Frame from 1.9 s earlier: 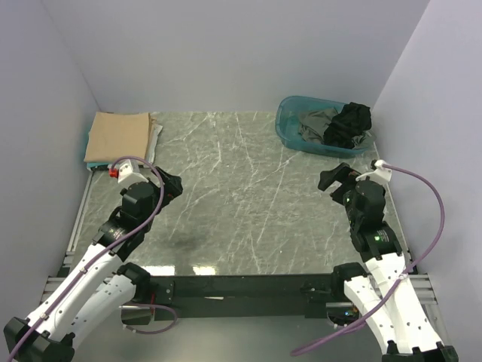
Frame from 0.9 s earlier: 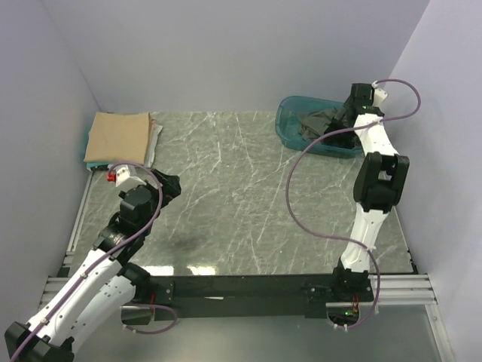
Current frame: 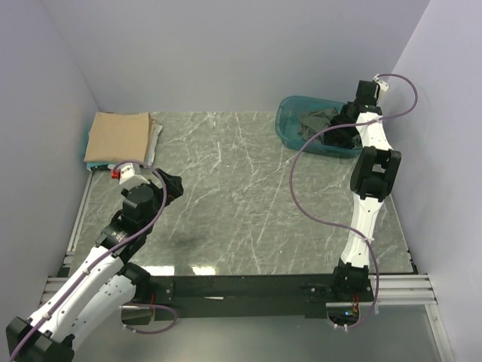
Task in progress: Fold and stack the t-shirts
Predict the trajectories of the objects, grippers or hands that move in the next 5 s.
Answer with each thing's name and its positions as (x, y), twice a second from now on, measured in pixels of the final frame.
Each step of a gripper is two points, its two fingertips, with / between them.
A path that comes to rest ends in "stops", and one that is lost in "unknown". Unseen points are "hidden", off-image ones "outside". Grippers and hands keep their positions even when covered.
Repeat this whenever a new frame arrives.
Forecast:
black t-shirt: (347, 125) (339, 112) (318, 96) (272, 101) (259, 186) (258, 206) (260, 207) (260, 206) (257, 205) (254, 204) (254, 190)
robot's left gripper: (157, 189)/(179, 177) (157, 188)/(178, 176) (158, 189)/(177, 176) (157, 193)/(174, 179) (161, 199)/(179, 184) (188, 206)/(209, 196) (211, 198)/(226, 193) (225, 197)/(226, 197) (216, 185)/(216, 185) (208, 183)/(208, 183) (188, 167)/(188, 167)
robot's right gripper: (355, 114)/(358, 115) (353, 85)/(353, 85) (332, 45)/(332, 45) (304, 28)/(304, 28) (279, 156)/(280, 157) (303, 175)/(320, 185) (311, 179)/(329, 188) (312, 181)/(331, 190) (311, 185)/(328, 194) (306, 188)/(307, 188) (323, 149)/(323, 149)

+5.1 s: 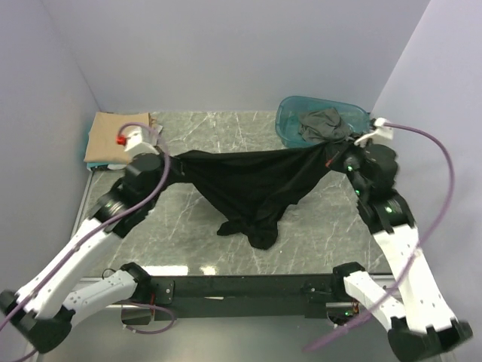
black t-shirt: (255, 185) (252, 183) (254, 211) (246, 235) (246, 235) (246, 235) (245, 235) (243, 230) (237, 214) (238, 207) (236, 207)
robot's left gripper: (180, 159)/(180, 159) (142, 155)/(142, 155) (161, 151)/(175, 141) (153, 193)/(174, 177) (181, 180)/(194, 173) (190, 187)/(194, 185) (192, 184)/(192, 184) (193, 167)/(193, 167) (208, 131)/(208, 131) (211, 122)/(228, 117) (212, 156)/(236, 153)
robot's right gripper: (327, 143)/(327, 143) (370, 136)/(370, 136) (325, 107)/(325, 107) (296, 159)/(314, 164) (306, 168)/(323, 175) (308, 172)/(325, 179) (311, 180)/(327, 188) (315, 186)/(324, 191) (317, 190)/(317, 190) stops

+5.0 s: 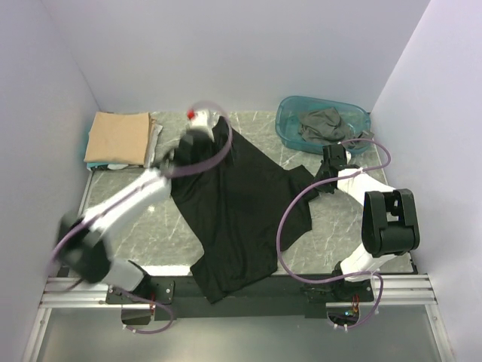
black t-shirt: (236, 207) (236, 207) (236, 207) (236, 207) (236, 205) (252, 187) (255, 153) (257, 160) (241, 115) (232, 106) (231, 171)
robot's left gripper: (212, 156)/(236, 154) (203, 257)/(226, 259) (205, 289)/(221, 293) (206, 291)/(219, 295) (210, 292)/(210, 292) (209, 207)/(209, 207) (162, 122)/(162, 122) (154, 70)/(154, 70) (151, 37)/(151, 37) (128, 79)/(128, 79) (155, 202)/(155, 202)
robot's right gripper: (316, 188)/(316, 188) (316, 190)/(316, 190) (316, 192)/(316, 192) (316, 192)/(316, 192) (317, 192)/(317, 192) (327, 166)/(327, 166) (367, 108)/(367, 108) (395, 80)/(395, 80) (343, 37)/(343, 37) (345, 67)/(345, 67) (319, 171)/(319, 171)

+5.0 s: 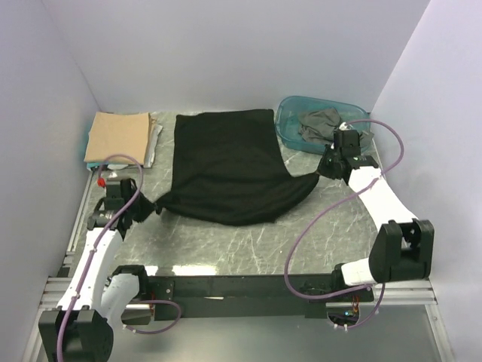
black t-shirt: (231, 171) (232, 171) (233, 171) (235, 174) (234, 170) (234, 170) (234, 170) (234, 170) (235, 172) (237, 179) (240, 190)
robot's left gripper: (156, 206)/(156, 206) (156, 209)/(156, 209) (151, 211)/(151, 211) (158, 209)/(158, 209) (158, 200)/(175, 182) (183, 214)/(206, 202) (198, 225)/(216, 215) (205, 225)/(215, 220) (212, 219)/(212, 219) (207, 229)/(207, 229) (211, 262)/(211, 262)
robot's right gripper: (319, 172)/(319, 172) (323, 176)/(323, 176) (332, 181)/(332, 181) (325, 184)/(325, 184) (317, 171)/(328, 174) (296, 187)/(314, 192) (271, 203)/(287, 206) (273, 209)/(279, 210) (275, 209)/(275, 209) (281, 222)/(281, 222) (291, 244)/(291, 244)

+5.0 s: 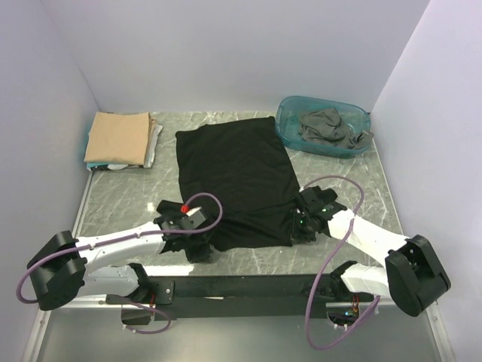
black t-shirt: (240, 189) (242, 193) (242, 193) (242, 195) (240, 205) (240, 205) (240, 205) (240, 202) (230, 207) (223, 211) (221, 211)
robot's left gripper: (211, 260)/(211, 260) (207, 258)/(224, 253) (216, 247)/(221, 246) (216, 263)/(217, 263) (204, 280)/(221, 277) (199, 197)/(223, 186) (189, 174)/(209, 164) (182, 187)/(202, 176) (202, 233)/(224, 222) (190, 240)/(215, 229) (178, 197)/(199, 184)
robot's right gripper: (291, 242)/(291, 242) (287, 238)/(305, 241) (290, 221)/(311, 225) (293, 220)/(315, 224) (294, 219)/(315, 224) (296, 208)/(316, 215) (283, 201)/(302, 207) (274, 188)/(293, 192) (238, 165)/(256, 163) (234, 154)/(253, 150) (251, 188)/(272, 188)

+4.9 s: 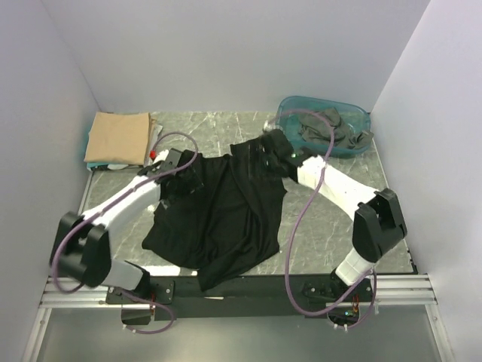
black t-shirt: (221, 212) (218, 207) (220, 196) (221, 192) (221, 192) (224, 193) (232, 198) stops
robot's left gripper: (176, 202)/(198, 188) (180, 183)/(200, 172) (172, 175)/(190, 161) (175, 175)/(194, 161) (170, 212)/(190, 197) (170, 219)/(189, 203) (166, 235)/(186, 217) (154, 253)/(168, 230) (154, 257)/(165, 236) (158, 259)/(167, 240) (162, 254)/(164, 249)
robot's right gripper: (250, 175)/(271, 175) (255, 193)/(275, 193) (262, 166)/(281, 165) (261, 160)/(281, 157) (257, 215)/(278, 214) (265, 217)/(286, 219) (288, 216)/(309, 221) (284, 206)/(306, 209) (282, 209)/(304, 211) stops

